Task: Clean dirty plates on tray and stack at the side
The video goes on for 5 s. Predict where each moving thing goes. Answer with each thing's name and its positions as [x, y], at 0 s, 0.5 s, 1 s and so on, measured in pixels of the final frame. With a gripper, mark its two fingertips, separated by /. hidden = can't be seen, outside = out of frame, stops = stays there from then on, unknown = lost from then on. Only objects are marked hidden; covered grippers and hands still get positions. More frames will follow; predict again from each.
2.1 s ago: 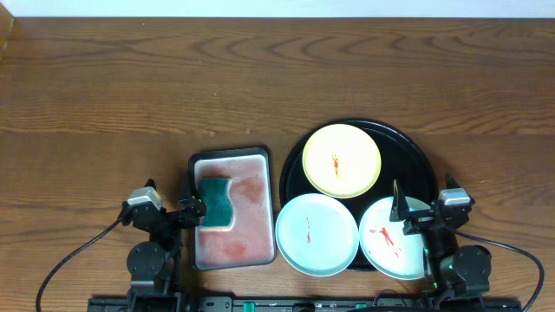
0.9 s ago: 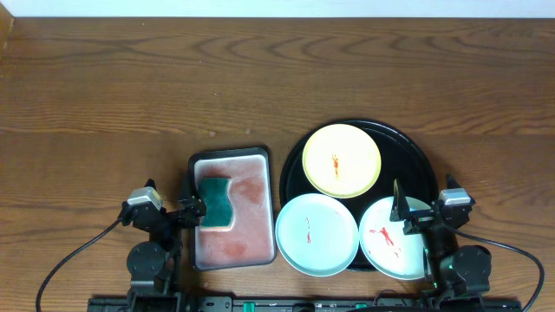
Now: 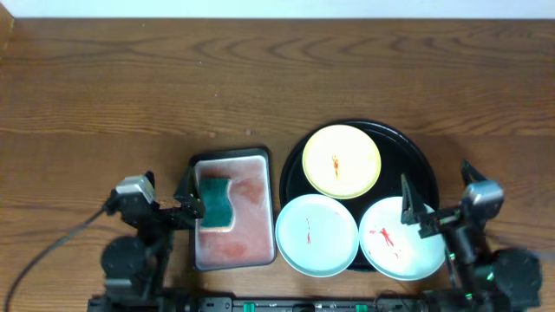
green sponge: [215, 203] [215, 203] [215, 203] [215, 202] [217, 201] [218, 205] [220, 207] [221, 202] [223, 191] [277, 156] [321, 158]
robot's left gripper: [150, 172]/[188, 167] [153, 164]/[192, 153] [190, 191]/[217, 184] [216, 201]/[221, 200] [203, 189]/[228, 184] [214, 211]/[221, 209] [209, 203]/[225, 199] [216, 202]/[218, 201] [217, 187]/[219, 187] [274, 145]/[276, 145] [320, 149]/[322, 149]
robot's right gripper: [406, 173]/[458, 160] [388, 119]/[435, 117] [369, 135]/[400, 139] [368, 138]/[397, 141] [367, 138]/[397, 141] [367, 138]/[397, 141] [367, 138]/[397, 141] [366, 138]/[398, 142] [374, 142]/[396, 146] [372, 155]/[381, 158] [376, 161]/[376, 161]

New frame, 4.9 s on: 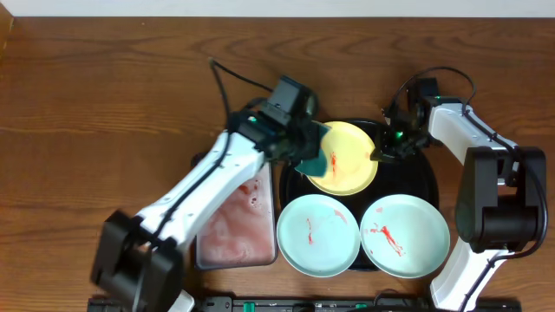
green sponge: [313, 153] [342, 172] [325, 164] [342, 157] [361, 167] [331, 154] [325, 156] [347, 165] [341, 162] [322, 162] [283, 156]
yellow plate: [340, 159] [341, 159] [341, 159] [341, 159] [341, 159] [341, 159] [341, 159] [341, 159] [340, 160] [338, 161] [349, 150]
robot's left gripper: [310, 144]/[312, 144] [340, 165]/[342, 165] [313, 157]/[315, 157] [341, 148]/[343, 148] [362, 161]/[364, 160] [325, 148]/[326, 148] [311, 147]/[313, 147] [353, 160]/[355, 160] [325, 156]/[327, 156] [306, 154]/[308, 154] [287, 141]/[289, 141]
robot's right gripper: [375, 158]/[375, 158] [378, 164]/[378, 164] [378, 164]/[378, 164] [378, 165]/[378, 165] [379, 165]/[379, 165] [379, 165]/[379, 165] [379, 165]/[379, 165] [379, 165]/[379, 165] [379, 166]/[379, 166] [376, 163]/[376, 163] [387, 152]/[387, 152]

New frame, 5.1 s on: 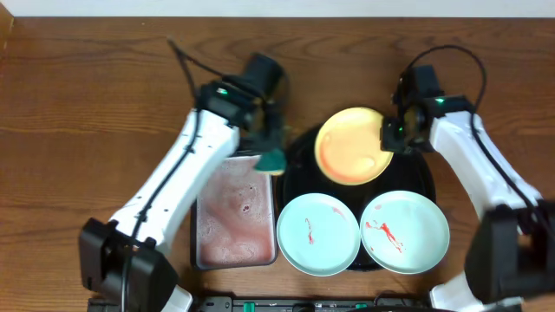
green sponge: [271, 153] [235, 180] [221, 193] stops
yellow plate: [354, 146] [357, 147] [359, 148] [362, 142] [362, 141] [364, 139] [364, 141] [363, 144] [380, 146] [467, 125] [491, 149]
robot's left gripper: [263, 143]/[266, 143] [221, 180]/[223, 180] [200, 175]/[225, 171] [192, 174]/[228, 168] stops
robot's right gripper: [394, 143]/[394, 143] [402, 130]/[402, 130] [395, 135]/[395, 135] [391, 132]/[391, 132] [391, 132]/[391, 132] [395, 129]/[395, 129] [384, 130]/[384, 130] [385, 128]/[385, 128] [409, 134]/[409, 134] [515, 146]/[515, 146] [532, 189]/[532, 189]

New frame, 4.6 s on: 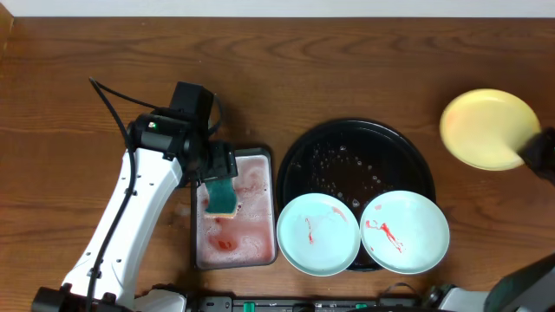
yellow plate: [490, 129] [492, 155] [493, 170] stops
light blue plate with thin stain: [318, 234] [318, 234] [318, 232] [317, 227] [317, 222] [322, 207] [337, 177] [340, 172] [340, 172] [343, 166] [341, 163]
robot's right gripper: [530, 156]/[530, 156] [529, 188]/[532, 192] [467, 135]/[483, 146] [344, 188]/[360, 180] [338, 210]/[341, 207] [368, 169]/[368, 169] [371, 163]/[384, 160] [332, 174]/[346, 167] [306, 198]/[318, 190] [315, 196]/[315, 196] [319, 181]/[324, 174]

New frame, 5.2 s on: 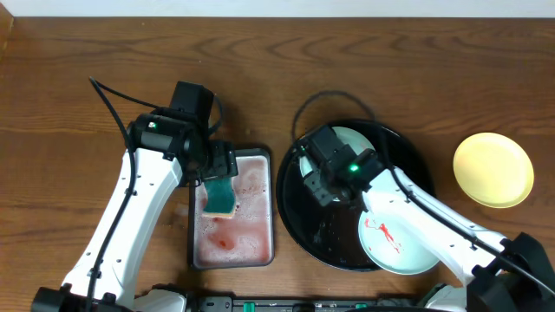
light blue plate with thin stain: [338, 164] [338, 164] [339, 163] [339, 161] [328, 167] [319, 175] [328, 171] [335, 167] stops
robot's left gripper: [192, 173]/[229, 167] [192, 173]/[229, 167] [192, 173]/[229, 167] [192, 173]/[229, 167] [192, 173]/[229, 167] [192, 173]/[229, 167] [192, 173]/[229, 167] [193, 171]/[230, 165] [210, 199]/[229, 194] [218, 204]/[224, 203] [214, 194]/[234, 190]
robot's right gripper: [317, 183]/[331, 174] [300, 191]/[324, 205] [315, 195]/[329, 216] [330, 185]/[337, 200] [347, 203]/[347, 203] [344, 179]/[344, 179] [373, 164]/[373, 164] [364, 163]/[383, 159] [358, 158]/[378, 154] stops

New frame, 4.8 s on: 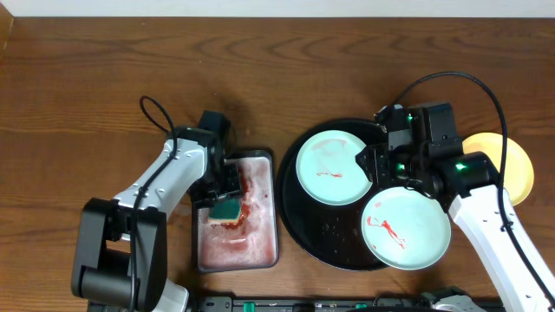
green sponge: [224, 200] [223, 204] [240, 183] [285, 162] [316, 168] [325, 169] [328, 169] [323, 168] [330, 165] [338, 162] [322, 158]
robot's left gripper: [214, 204]/[237, 198] [222, 196]/[225, 195] [226, 175]/[229, 174] [292, 144]/[295, 144] [323, 166]/[325, 166] [328, 157]/[330, 157] [337, 162]/[340, 162] [308, 165]/[311, 165] [341, 156]/[343, 156] [345, 155]/[347, 155] [313, 150]/[316, 150]
robot's right gripper: [358, 159]/[376, 155] [365, 165]/[381, 163] [375, 164]/[388, 165] [373, 160]/[375, 160] [372, 162]/[375, 162] stops

